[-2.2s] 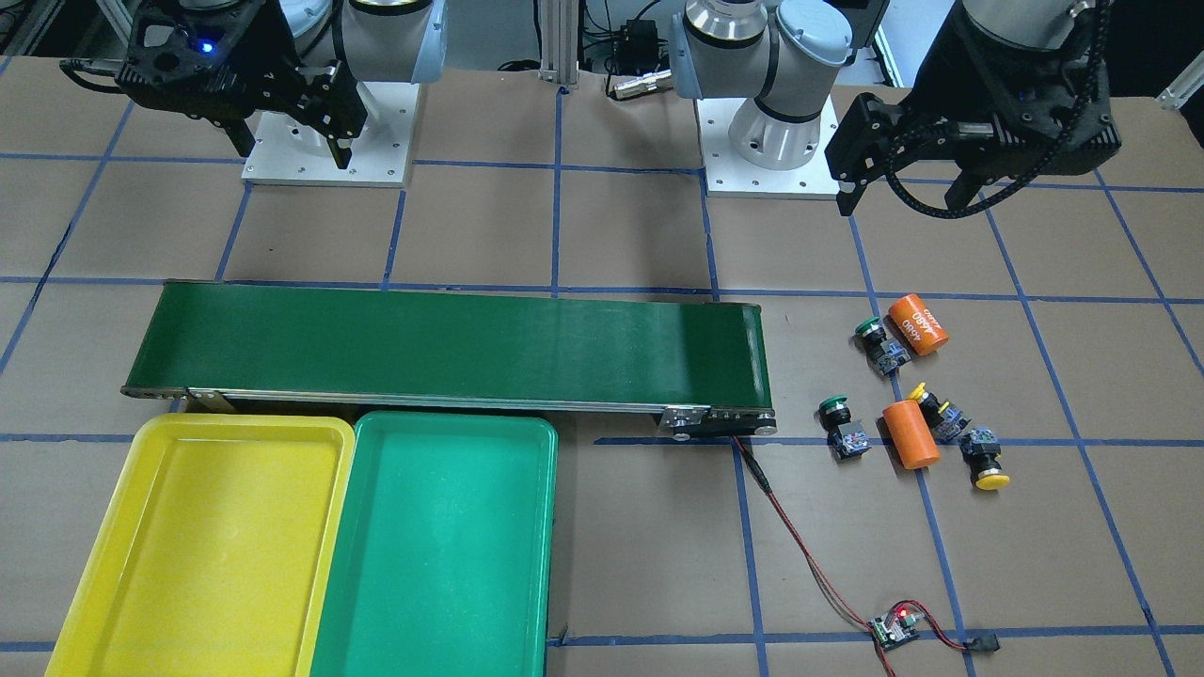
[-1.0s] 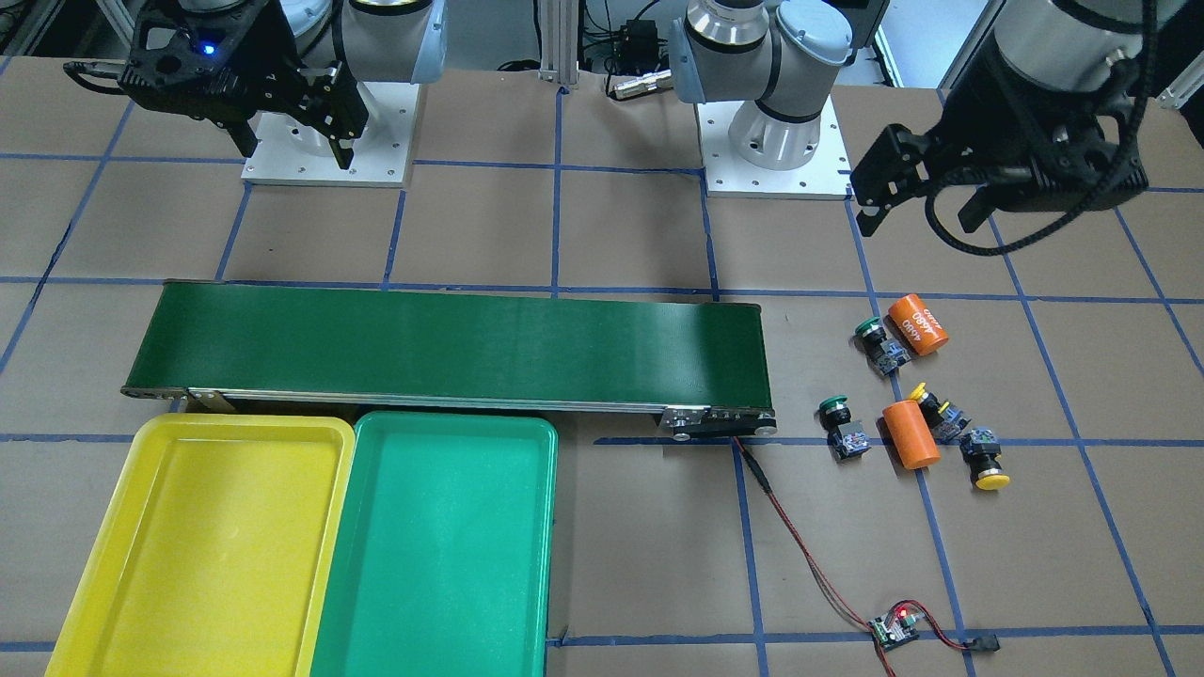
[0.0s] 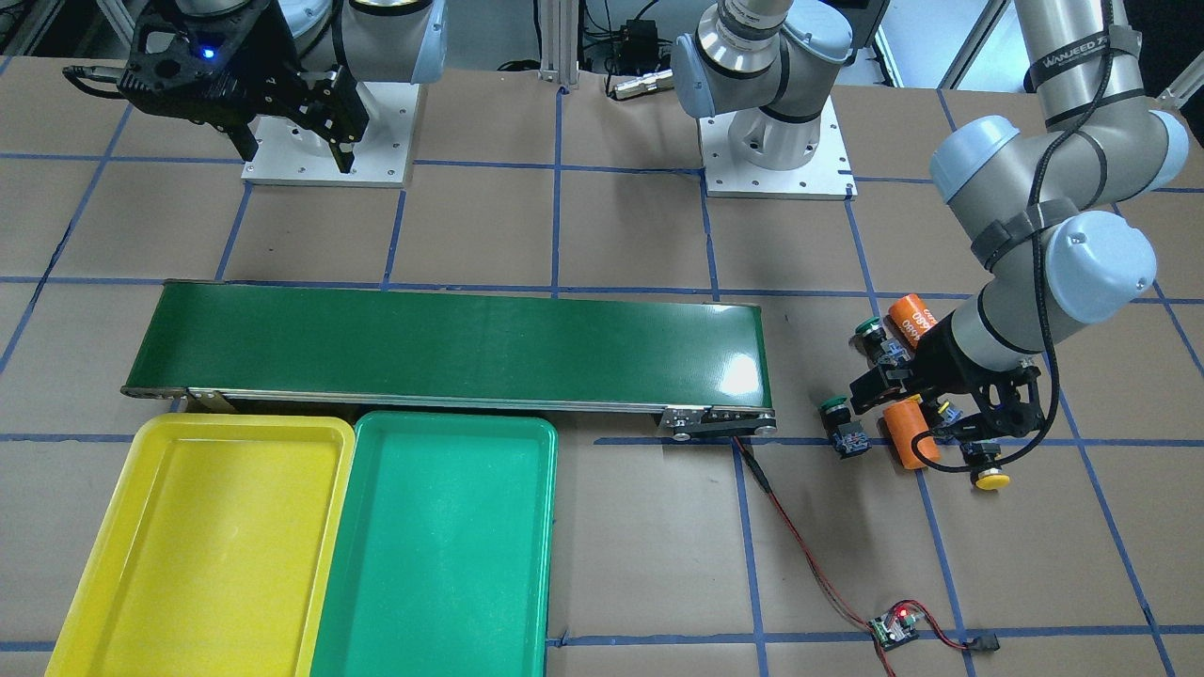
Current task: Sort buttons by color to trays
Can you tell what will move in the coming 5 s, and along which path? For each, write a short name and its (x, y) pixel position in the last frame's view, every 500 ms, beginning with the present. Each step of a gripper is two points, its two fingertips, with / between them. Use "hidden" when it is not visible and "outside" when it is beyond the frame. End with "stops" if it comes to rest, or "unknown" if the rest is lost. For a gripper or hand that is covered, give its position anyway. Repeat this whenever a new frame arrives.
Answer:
plain orange cylinder: (910, 434) (908, 435) (906, 436) (905, 432) (905, 425) (901, 416) (819, 391) (737, 365) (709, 358) (691, 355) (675, 354)
robot's left gripper: (918, 396)/(856, 406) (940, 424)/(880, 431) (931, 430)/(876, 440) (908, 438)/(869, 442) (913, 441)/(879, 444) (900, 408)/(864, 409) (790, 356)/(752, 353) (740, 358)/(704, 357) (730, 361)/(691, 361) (791, 365)/(723, 364) (880, 402)/(817, 402)

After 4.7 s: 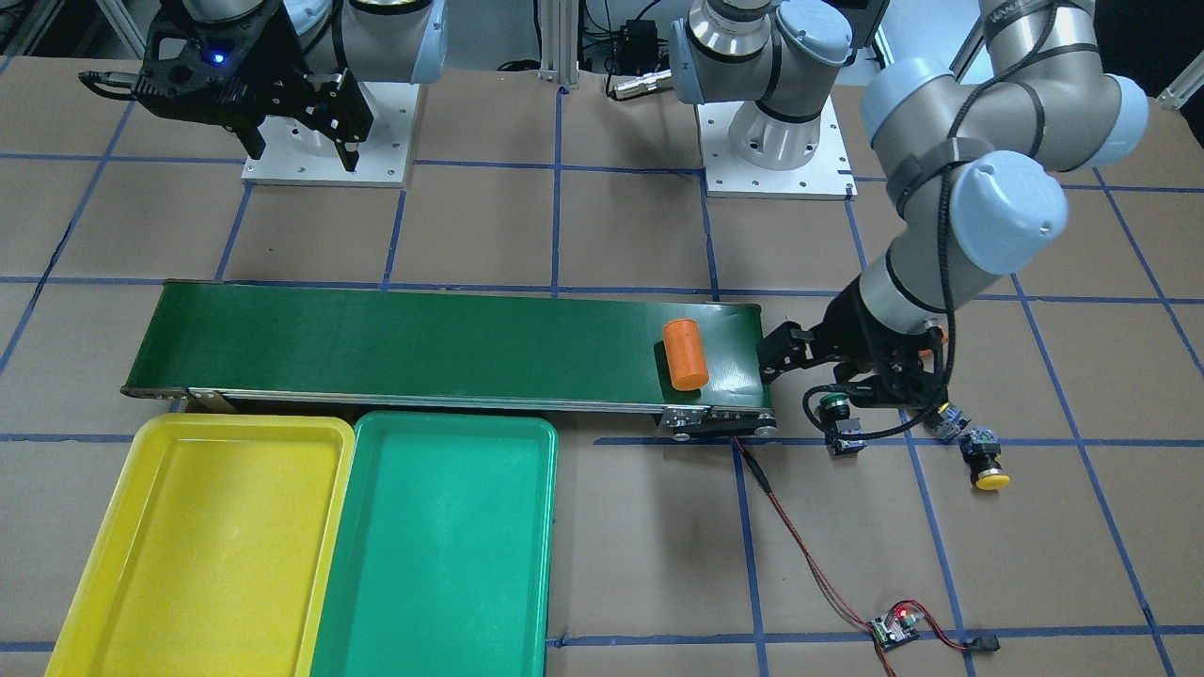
plain orange cylinder: (685, 354) (669, 354) (653, 353) (628, 353) (603, 352) (588, 352) (573, 352) (558, 351) (538, 350) (523, 349) (509, 349)
green push button: (841, 423) (841, 423) (841, 423) (846, 423) (852, 423) (810, 404) (761, 382) (717, 364) (699, 368) (683, 366) (667, 364)
robot's left gripper: (832, 377)/(765, 376) (890, 416)/(830, 417) (871, 427)/(815, 434) (866, 431)/(818, 437) (858, 433)/(833, 437) (843, 407)/(815, 409) (749, 367)/(720, 368) (720, 372)/(692, 373) (735, 369)/(686, 369) (843, 349)/(777, 360) (927, 338)/(872, 351)

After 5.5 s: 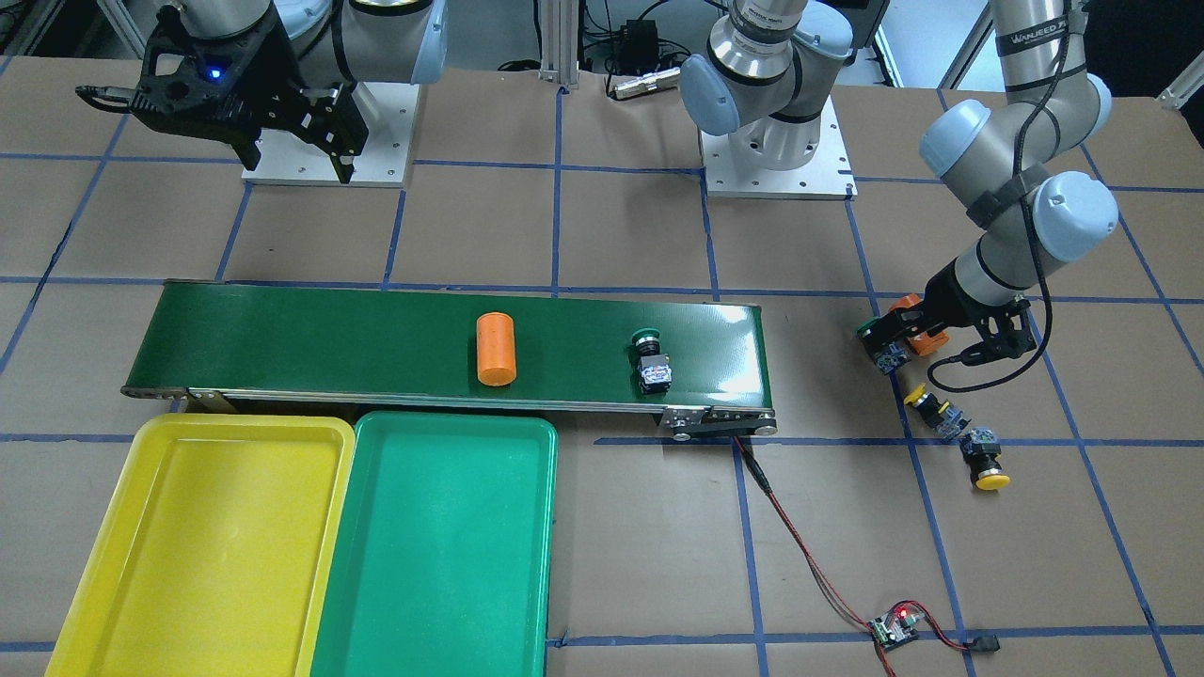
plain orange cylinder: (495, 348) (478, 348) (461, 348) (444, 347) (428, 346) (411, 345) (395, 344) (379, 344) (364, 343) (348, 343) (332, 342)
green push button: (651, 361) (634, 360) (617, 359) (600, 358) (584, 357) (569, 356) (554, 356) (539, 355) (523, 355) (507, 354) (491, 354)
green push button: (880, 344) (880, 344) (867, 345) (828, 347) (792, 350) (761, 354) (730, 358) (705, 361) (689, 360) (674, 360) (658, 359)
robot's left gripper: (919, 333)/(869, 347) (904, 336)/(858, 351) (886, 345)/(867, 351) (879, 346)/(859, 349) (770, 344)/(747, 342) (742, 351)/(718, 349) (740, 361)/(705, 357) (787, 340)/(718, 336) (910, 304)/(855, 322) (926, 292)/(888, 319) (929, 297)/(891, 324)
robot's right gripper: (345, 179)/(259, 167) (346, 182)/(260, 170) (346, 183)/(261, 172) (346, 184)/(260, 173) (343, 189)/(258, 176) (338, 192)/(253, 179) (331, 193)/(244, 179) (339, 205)/(255, 193) (350, 247)/(268, 236) (359, 297)/(279, 285) (396, 301)/(321, 289)

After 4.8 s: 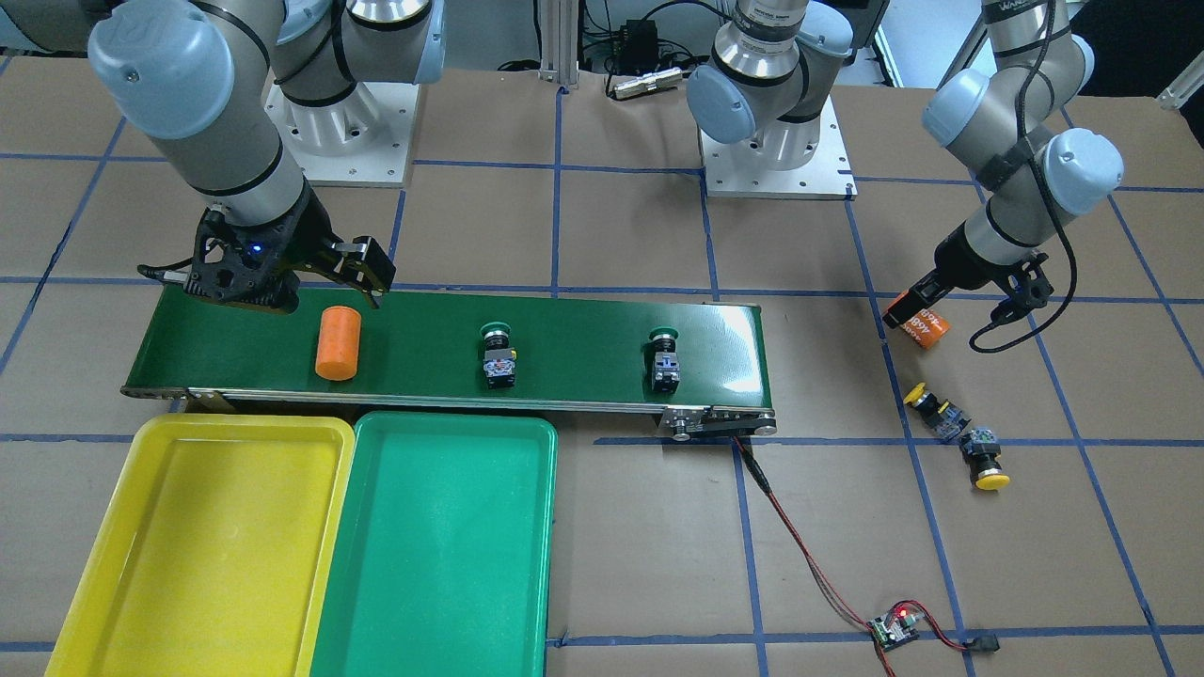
plain orange cylinder: (339, 342) (322, 342) (305, 341) (288, 340) (271, 340) (254, 339) (238, 338) (225, 338) (212, 338) (200, 336) (194, 334)
orange cylinder with white print: (918, 320) (924, 323) (929, 327) (935, 331) (866, 338) (794, 346) (737, 351) (724, 351) (712, 350) (687, 349) (657, 348)
green push button: (497, 354) (481, 354) (466, 355) (450, 355) (425, 370) (400, 385) (380, 411) (381, 473) (382, 536) (382, 550) (382, 549)
green push button: (664, 359) (648, 359) (632, 358) (616, 357) (599, 357) (583, 356) (567, 355) (551, 354) (536, 354) (520, 354) (503, 354)
robot's left gripper: (924, 296)/(888, 323) (932, 303)/(892, 327) (926, 317)/(901, 332) (943, 328)/(917, 339) (836, 348)/(801, 347) (770, 344)/(734, 337) (751, 354)/(716, 348) (743, 352)/(708, 349) (760, 353)/(704, 347) (874, 345)/(806, 350) (931, 381)/(878, 398)
robot's right gripper: (378, 301)/(301, 290) (433, 306)/(361, 291) (473, 336)/(406, 316) (484, 350)/(421, 331) (471, 357)/(426, 344) (451, 365)/(422, 357) (397, 416)/(364, 407) (394, 522)/(361, 515) (410, 539)/(368, 529) (422, 516)/(348, 500) (408, 410)/(333, 393)

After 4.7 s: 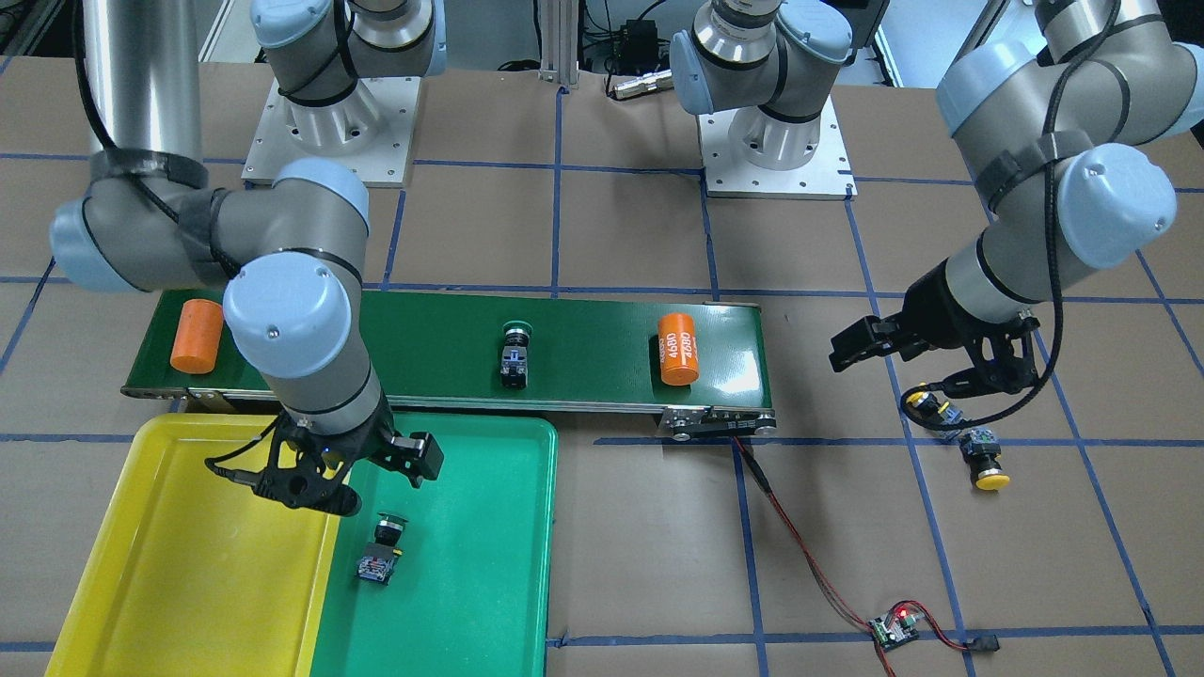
plain orange cylinder: (196, 335) (193, 334) (191, 333) (196, 331) (208, 330) hidden hidden hidden hidden hidden (260, 314)
orange cylinder with white print: (677, 348) (646, 348) (616, 348) (583, 347) (557, 346) (530, 345) (502, 344) (473, 343) (452, 342) (437, 341) (422, 340)
green push button: (514, 354) (497, 354) (481, 355) (468, 355) (455, 357) (429, 387) (395, 437) (361, 487) (358, 523) (380, 548) (399, 572)
yellow push button: (937, 412) (937, 412) (937, 412) (937, 412) (933, 413) (890, 402) (823, 382) (755, 362) (717, 352) (702, 349) (687, 346)
robot's left gripper: (898, 354)/(835, 364) (948, 390)/(899, 411) (967, 407)/(922, 432) (953, 418)/(918, 445) (938, 427)/(921, 439) (941, 419)/(923, 431) (882, 408)/(860, 415) (754, 392)/(728, 389) (728, 382)/(701, 379) (721, 373)/(695, 371) (739, 371)/(684, 369)
robot's right gripper: (417, 481)/(341, 464) (408, 382)/(335, 364) (452, 341)/(382, 324) (489, 341)/(422, 324) (482, 359)/(420, 345) (436, 366)/(411, 361) (390, 390)/(362, 384) (365, 480)/(334, 475) (378, 564)/(348, 559) (408, 577)/(379, 573) (422, 576)/(392, 572)

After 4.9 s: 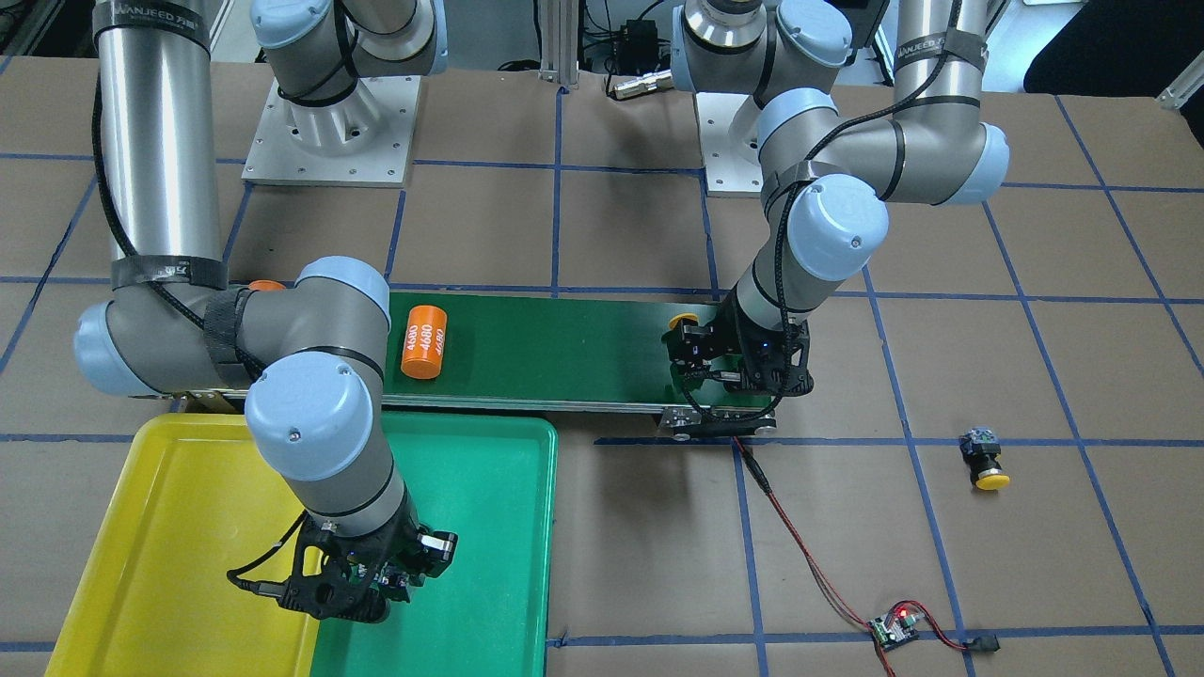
plain orange cylinder: (260, 314) hidden hidden hidden hidden (190, 312) (171, 312) (152, 311) (139, 310) hidden hidden
orange cylinder with white print: (423, 340) (409, 340) (394, 340) (380, 340) (365, 340) (350, 340) (333, 338) (316, 337) (300, 336) (285, 336) (270, 335)
yellow push button: (689, 346) (675, 345) (661, 344) (648, 344) (635, 344) (620, 344) (602, 342) (588, 341) (573, 340) (558, 340) (543, 340)
yellow push button: (984, 459) (984, 459) (984, 459) (984, 459) (984, 459) (984, 459) (974, 452) (920, 422) (866, 397) (812, 384) (758, 372)
robot's left gripper: (734, 371)/(685, 369) (815, 376)/(746, 372) (944, 412)/(877, 412) (1023, 447)/(963, 451) (1022, 455)/(966, 461) (1005, 449)/(955, 454) (989, 441)/(962, 444) (962, 411)/(934, 412) (852, 379)/(823, 378) (782, 368)/(754, 369) (763, 358)/(734, 360)
robot's right gripper: (421, 577)/(391, 572) (439, 575)/(389, 569) (441, 555)/(359, 544) (430, 477)/(345, 464) (424, 409)/(340, 395) (420, 361)/(337, 348) (437, 351)/(356, 335) (466, 340)/(389, 326) (497, 332)/(420, 322) (484, 339)/(408, 328) (480, 340)/(404, 329)

